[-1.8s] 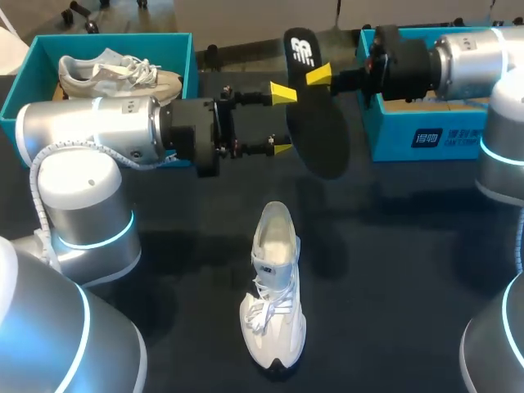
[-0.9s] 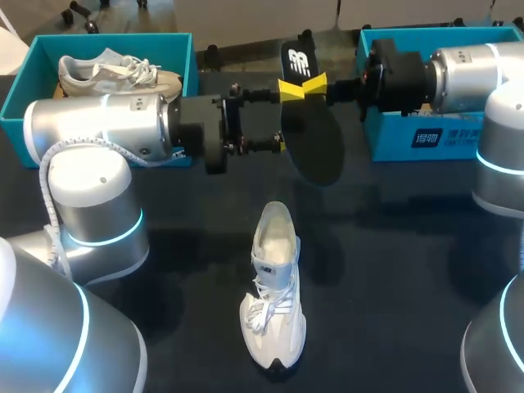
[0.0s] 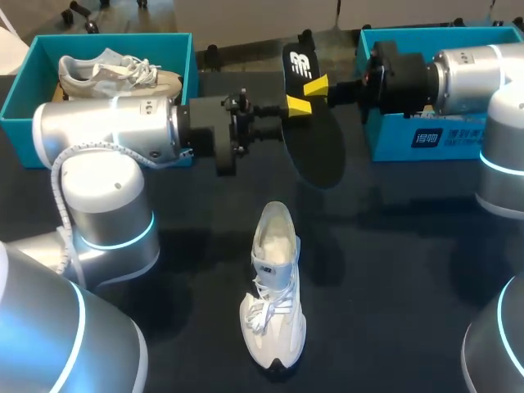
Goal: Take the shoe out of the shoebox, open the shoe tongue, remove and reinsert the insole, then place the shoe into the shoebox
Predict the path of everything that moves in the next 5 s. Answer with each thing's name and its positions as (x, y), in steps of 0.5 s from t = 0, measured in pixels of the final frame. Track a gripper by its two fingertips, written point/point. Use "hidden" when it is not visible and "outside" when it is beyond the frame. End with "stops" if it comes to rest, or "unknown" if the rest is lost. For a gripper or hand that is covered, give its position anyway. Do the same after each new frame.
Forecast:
black and blue insole: (312, 119) (314, 115) (296, 121) (274, 133) (252, 140) (241, 128) (236, 116) (232, 110) (230, 109) (229, 118) (234, 133)
robot's left gripper: (310, 109)/(309, 123) (313, 114)/(313, 117) (308, 114)/(307, 116) (272, 129)/(272, 131) (251, 132)/(251, 135) (242, 131)/(242, 135) (231, 111)/(231, 114) (226, 107)/(226, 109) (229, 99)/(229, 99) (230, 101)/(230, 99) (236, 113)/(236, 111)
robot's right gripper: (304, 93)/(304, 94) (305, 92)/(305, 93) (307, 88)/(306, 104) (320, 99)/(317, 133) (323, 102)/(321, 136) stops

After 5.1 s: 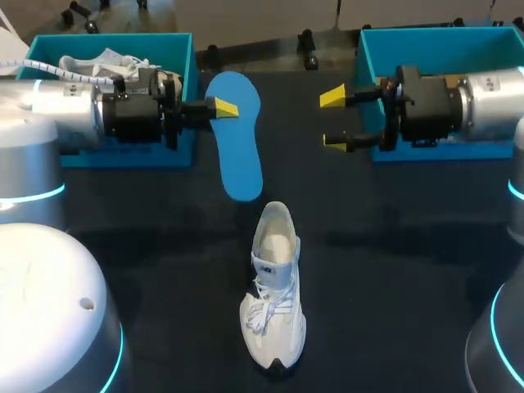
black and blue insole: (236, 134) (238, 138) (239, 138) (239, 138) (239, 139) (239, 139) (239, 140) (239, 140) (239, 140) (236, 131) (227, 114)
robot's left gripper: (237, 114)/(237, 112) (240, 118)/(240, 116) (240, 118)/(241, 115) (240, 118)/(241, 115) (241, 118)/(241, 115) (240, 118)/(241, 115) (240, 118)/(240, 116) (240, 118)/(241, 116) (240, 118)/(241, 115) (237, 109)/(237, 107) (227, 98)/(227, 97)
robot's right gripper: (320, 105)/(324, 138) (313, 85)/(329, 123) (279, 35)/(311, 81) (255, 45)/(306, 76) (226, 70)/(286, 85) (218, 92)/(279, 92) (243, 78)/(305, 84) (277, 71)/(332, 90) (285, 66)/(327, 97) (295, 65)/(322, 104) (303, 71)/(317, 114)

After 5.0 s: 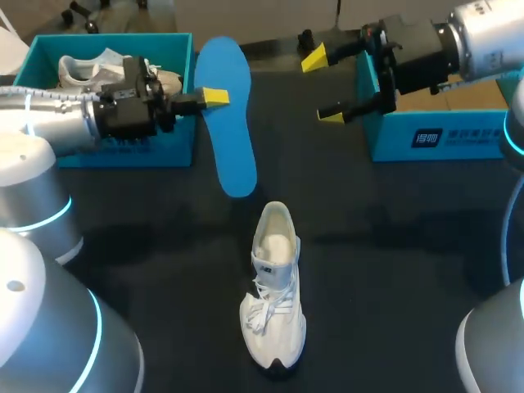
black and blue insole: (227, 114) (221, 101) (219, 94) (221, 96) (222, 101) (223, 106) (231, 111) (243, 115) (252, 117) stops
robot's left gripper: (227, 98)/(227, 97) (221, 93)/(221, 93) (224, 104)/(224, 106) (220, 104)/(220, 107) (226, 108)/(226, 111) (226, 106)/(226, 109) (233, 110)/(233, 113) (245, 113)/(245, 116) (253, 114)/(253, 116) stops
robot's right gripper: (303, 71)/(317, 114) (307, 78)/(313, 121) (308, 79)/(313, 122) (308, 79)/(314, 122) (307, 78)/(313, 122) (307, 78)/(313, 122) (307, 78)/(313, 121) (305, 80)/(312, 121) (282, 110)/(292, 147) (262, 112)/(275, 143) (259, 123)/(266, 139)

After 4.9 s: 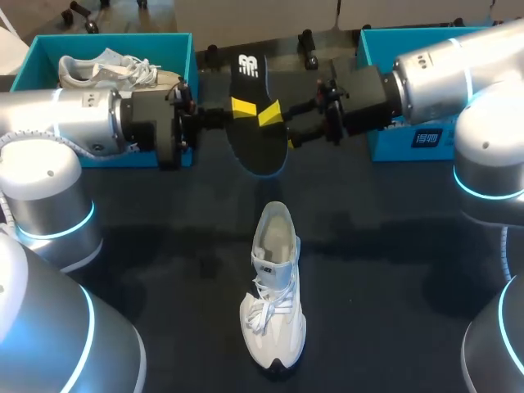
black and blue insole: (255, 115) (256, 116) (258, 116) (258, 119) (258, 119) (258, 119) (260, 120) (269, 113) (273, 115) (286, 122) (291, 126)
robot's left gripper: (255, 112)/(255, 114) (257, 111)/(257, 113) (259, 111)/(259, 114) (259, 114)/(259, 116) (259, 114)/(259, 116) (259, 114)/(259, 116) (254, 106)/(254, 124) (227, 110)/(210, 147) (229, 121)/(205, 158) (229, 167)/(195, 205) (232, 169)/(194, 205)
robot's right gripper: (260, 123)/(267, 139) (258, 124)/(264, 138) (262, 126)/(267, 137) (263, 127)/(267, 136) (264, 129)/(266, 134) (264, 132)/(264, 133) (266, 129)/(266, 131) (276, 127)/(276, 128) (279, 132)/(280, 133) (299, 149)/(299, 149) (298, 150)/(298, 150)

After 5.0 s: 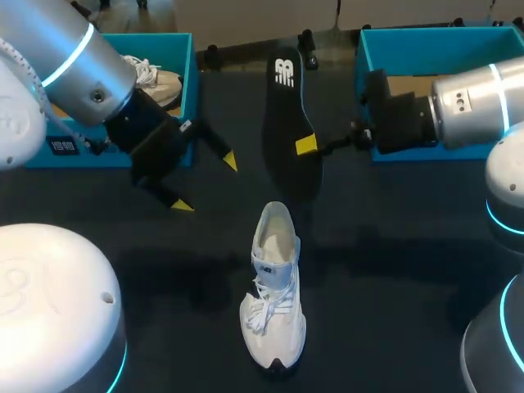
black and blue insole: (291, 126) (287, 120) (278, 125) (279, 128) (281, 134) (279, 142) (280, 151) (281, 159) (283, 163) (283, 165) (280, 168)
robot's left gripper: (232, 169)/(194, 205) (230, 180)/(201, 221) (230, 183)/(204, 223) (228, 200)/(217, 239) (231, 203)/(218, 239) (231, 210)/(223, 248) (234, 221)/(227, 259) (234, 222)/(228, 260) (240, 225)/(235, 261) stops
robot's right gripper: (298, 150)/(298, 150) (292, 149)/(293, 149) (283, 154)/(284, 154) (283, 162)/(284, 162) (285, 169)/(285, 168) (282, 176)/(282, 175) (281, 184)/(281, 183) (281, 190)/(281, 190) (283, 194)/(283, 194) (282, 196)/(283, 195) (279, 199)/(279, 198)

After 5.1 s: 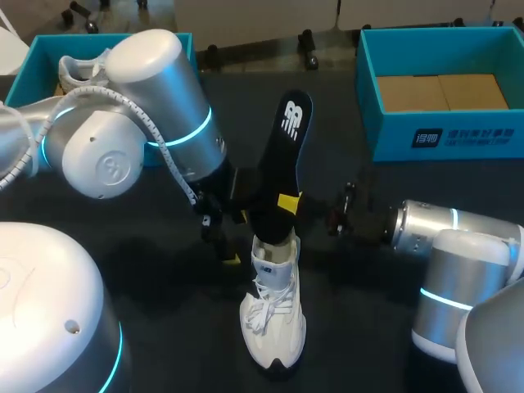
black and blue insole: (280, 169) (284, 177) (285, 179) (284, 172) (287, 168) (287, 168) (282, 169) (280, 177) (279, 186) (278, 193) (278, 201)
robot's right gripper: (279, 200)/(279, 200) (283, 209)/(283, 208) (283, 210)/(283, 210) (283, 203)/(283, 202) (288, 195)/(288, 194) (288, 195)/(288, 194) (283, 196)/(283, 196) (280, 207)/(280, 207) (279, 217)/(279, 216) (280, 222)/(280, 221) (280, 231)/(280, 231)

